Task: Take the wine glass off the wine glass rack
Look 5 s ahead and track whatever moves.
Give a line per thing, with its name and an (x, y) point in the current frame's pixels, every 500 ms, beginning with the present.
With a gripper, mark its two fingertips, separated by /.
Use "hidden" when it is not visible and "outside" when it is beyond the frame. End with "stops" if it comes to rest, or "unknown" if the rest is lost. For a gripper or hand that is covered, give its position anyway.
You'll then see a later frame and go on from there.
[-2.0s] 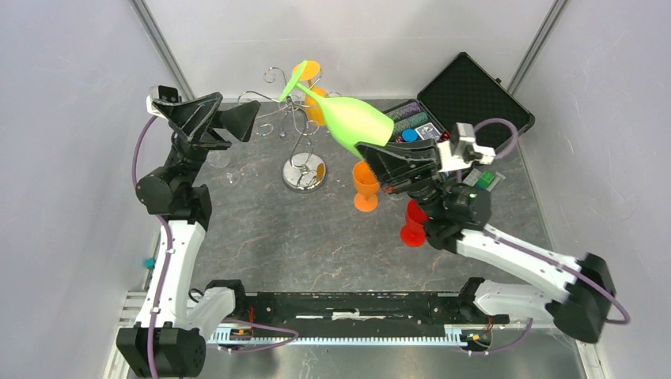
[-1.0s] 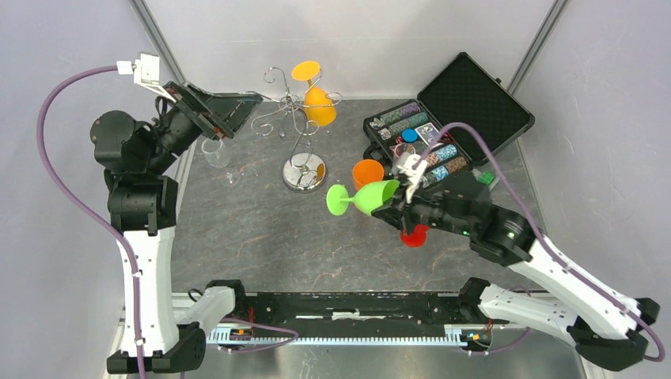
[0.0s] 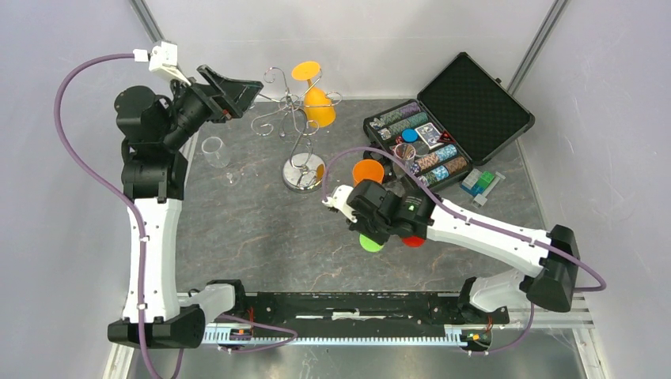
robot's left gripper: (238, 87)/(259, 82) (248, 75)/(266, 65) (271, 61)/(285, 48) (284, 79)/(293, 70) (291, 80)/(299, 72) (300, 75)/(305, 67) (304, 74)/(306, 68) (302, 68)/(303, 65) (304, 66)/(304, 66) (307, 61)/(307, 61) (308, 59)/(308, 59)
robot's right gripper: (371, 233)/(372, 231) (358, 225)/(367, 210) (363, 198)/(381, 180) (370, 194)/(388, 180) (366, 197)/(384, 184) stops

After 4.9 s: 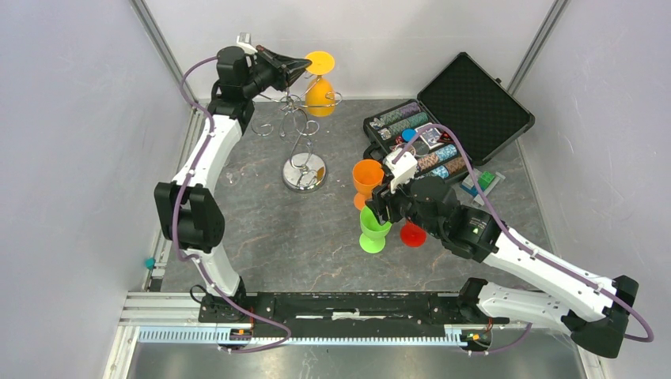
yellow-orange wine glass: (320, 86) (309, 86) (304, 86) (295, 71) (294, 57) (294, 38) (298, 62) (307, 104) (319, 127) (333, 141) (347, 147)
robot's left gripper: (310, 62)/(310, 62) (299, 61)/(299, 61) (294, 61)/(294, 61) (280, 53)/(280, 53) (281, 43)/(281, 43) (277, 23)/(277, 23) (255, 45)/(255, 45) (252, 97)/(252, 97) (250, 109)/(250, 109) (265, 115)/(245, 108) (255, 130)/(250, 136)
robot's right gripper: (367, 200)/(383, 188) (365, 200)/(384, 187) (364, 200)/(385, 186) (364, 202)/(389, 185) (363, 201)/(390, 182) (362, 195)/(388, 178) (354, 166)/(374, 148) (340, 152)/(355, 133) (331, 154)/(332, 146) (347, 169)/(347, 169) (354, 165)/(354, 165)

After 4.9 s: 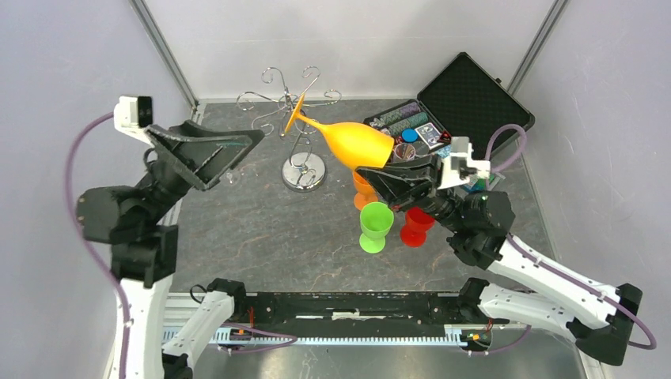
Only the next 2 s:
yellow-orange wine glass: (350, 140) (319, 199) (319, 208) (320, 217) (320, 223)
robot's left gripper: (262, 129)/(251, 132) (215, 148)/(241, 152) (212, 153)/(242, 155) (213, 154)/(243, 155) (208, 166)/(239, 164)
robot's right gripper: (358, 164)/(358, 164) (325, 208)/(325, 208) (323, 224)/(324, 224) (323, 232)/(327, 221) (316, 217)/(327, 193)

